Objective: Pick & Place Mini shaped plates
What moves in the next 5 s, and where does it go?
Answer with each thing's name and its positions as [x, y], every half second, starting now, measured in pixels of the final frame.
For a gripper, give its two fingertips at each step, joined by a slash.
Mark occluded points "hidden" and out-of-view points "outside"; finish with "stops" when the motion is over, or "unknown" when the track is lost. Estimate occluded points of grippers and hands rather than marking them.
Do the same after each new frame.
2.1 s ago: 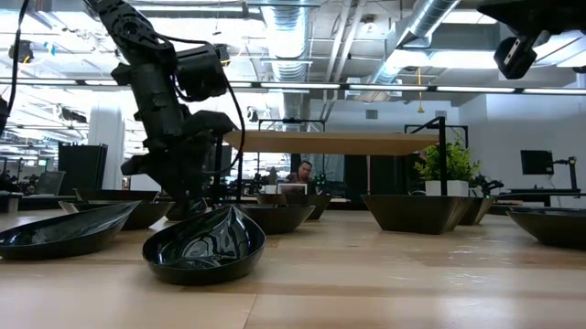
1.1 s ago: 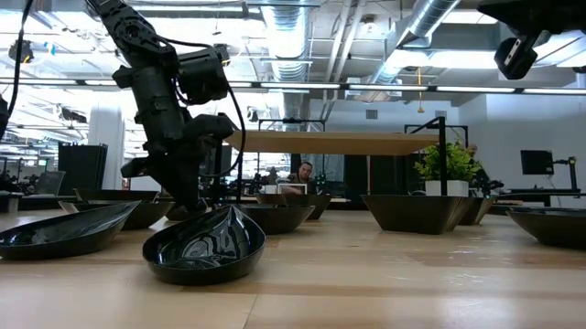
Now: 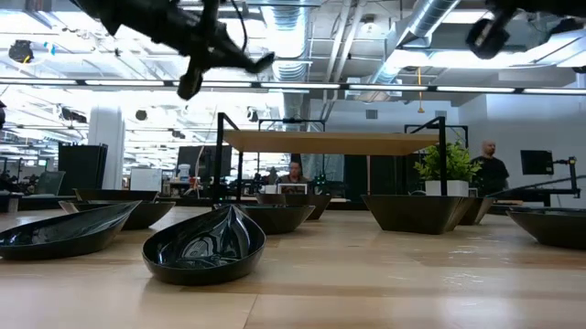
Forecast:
black teardrop mini plate: [263, 63] [273, 41] [272, 38] [270, 36] [268, 40] stops
robot's left gripper: [255, 66]/[255, 65] [261, 44]/[261, 44] [262, 35]/[262, 35] [261, 31]/[262, 31] [256, 31]/[257, 30] stops
robot's right gripper: outside outside outside outside [282, 12]/[286, 15] [278, 9]/[283, 12] [271, 1]/[276, 4] [267, 11]/[272, 13] [269, 26]/[274, 27] stops

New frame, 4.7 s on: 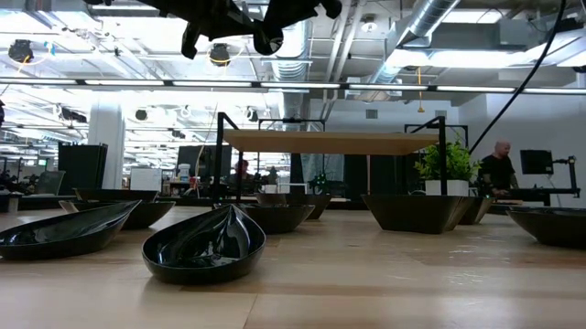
black teardrop mini plate: [268, 41] [268, 41] [269, 40] [270, 38] [291, 46] [352, 67] [378, 97] [385, 118] [384, 127] stops
robot's left gripper: [256, 29]/[256, 29] [256, 29]/[256, 29] [256, 29]/[257, 28] [259, 26]/[262, 21] [254, 20]/[261, 6] [236, 36]/[243, 22] [234, 48]/[240, 37] [236, 55]/[242, 45] [222, 62]/[227, 51] stops
robot's right gripper: [265, 27]/[270, 29] [267, 28]/[270, 29] [269, 29]/[269, 29] [271, 32]/[271, 32] [283, 46]/[283, 46] [354, 64]/[354, 64] [384, 101]/[384, 101] [387, 124]/[387, 124] [387, 132]/[387, 132] stops

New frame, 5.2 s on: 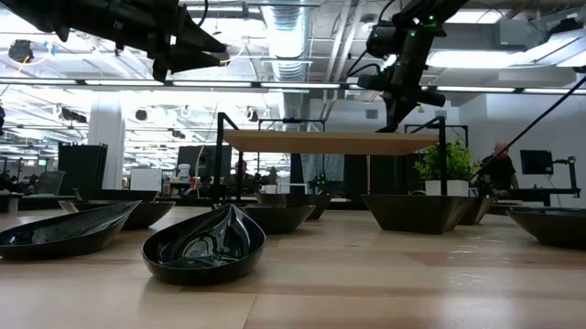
robot's left gripper: [219, 62]/[224, 50] [220, 60]/[224, 48] [220, 60]/[224, 48] [220, 59]/[224, 47] [220, 59]/[224, 47] [220, 59]/[224, 47] [222, 56]/[224, 40] [216, 29]/[210, 3] [140, 27]/outside [141, 63]/[146, 42] [103, 105]/[113, 92]
robot's right gripper: [386, 131]/[386, 131] [386, 130]/[387, 131] [391, 128]/[396, 129] [396, 130]/[396, 130] [392, 135]/[393, 135] [392, 132]/[392, 132] [392, 71]/[392, 71] [430, 11]/[430, 11] [443, 6]/[443, 6] [448, 14]/[448, 15] outside

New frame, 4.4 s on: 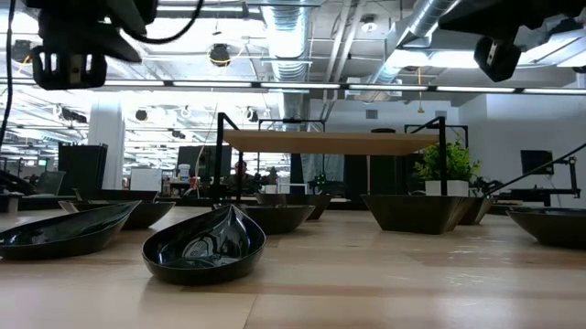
black teardrop mini plate: [61, 232] [61, 232] [61, 232] [61, 232] [61, 232] [61, 232] [61, 232] [61, 232] [64, 232] [69, 233] [96, 203]
robot's left gripper: [134, 61]/[138, 38] [116, 103]/[126, 89] [113, 105]/[123, 94] [154, 73]/[165, 61] [76, 156]/[91, 150] [69, 178]/[83, 174] [73, 190]/[87, 187] [74, 207]/[88, 204] [74, 217]/[87, 214] [80, 216]/[94, 212] [95, 223]/[106, 220]
robot's right gripper: [445, 16]/[445, 16] outside outside outside outside stops

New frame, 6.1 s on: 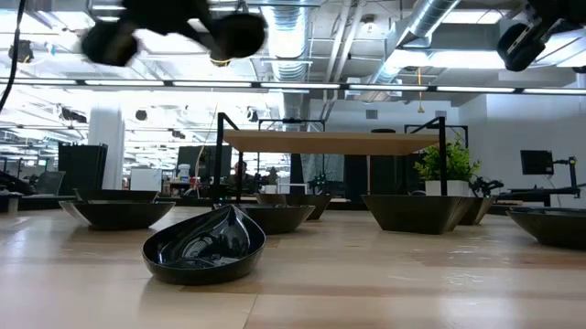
black teardrop mini plate: [238, 36] [292, 47] [314, 48] [315, 42] [316, 39] [317, 38] [318, 37] [319, 37] [321, 37] [327, 41] [334, 52]
robot's left gripper: [229, 59]/[230, 58] [297, 55]/[297, 55] [304, 45]/[305, 45] [305, 36]/[305, 36] [305, 34]/[305, 34] [305, 33]/[306, 33] [306, 32]/[306, 31] [306, 32]/[306, 31] [306, 32]/[308, 29] [299, 37]/[310, 26] [286, 27]/[297, 15]
robot's right gripper: outside outside outside/[363, 5] [328, 9]/[334, 17] [316, 18]/[322, 25] [318, 24]/[324, 30] [320, 26]/[322, 28] [321, 27]/[322, 27] [321, 27]/[321, 27] [325, 33]/[325, 33] [333, 50]/[333, 50]

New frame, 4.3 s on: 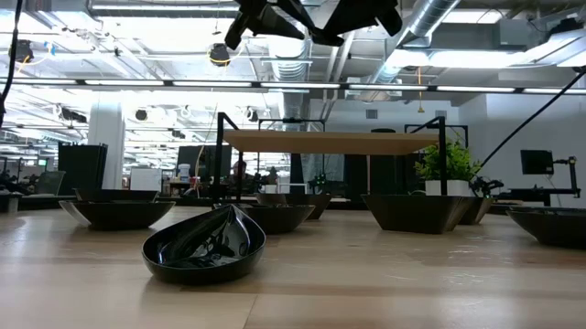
black teardrop mini plate: [326, 37] [330, 46] [340, 62] [355, 77] [371, 92] [377, 111] [381, 124] [382, 130] stops
robot's left gripper: [302, 35]/[311, 26] [292, 31]/[303, 19] [275, 38]/[286, 26] [225, 39]/[232, 26] [194, 50]/[197, 35] stops
robot's right gripper: [324, 31]/[324, 31] [328, 41]/[328, 41] [338, 59]/[338, 59] [354, 64]/[354, 64] [372, 86]/[372, 86] [381, 109]/[381, 109] [386, 123]/[386, 123] [386, 130]/[386, 130] [384, 133]/[384, 133] [380, 132]/[387, 133] [393, 102]/[401, 105]

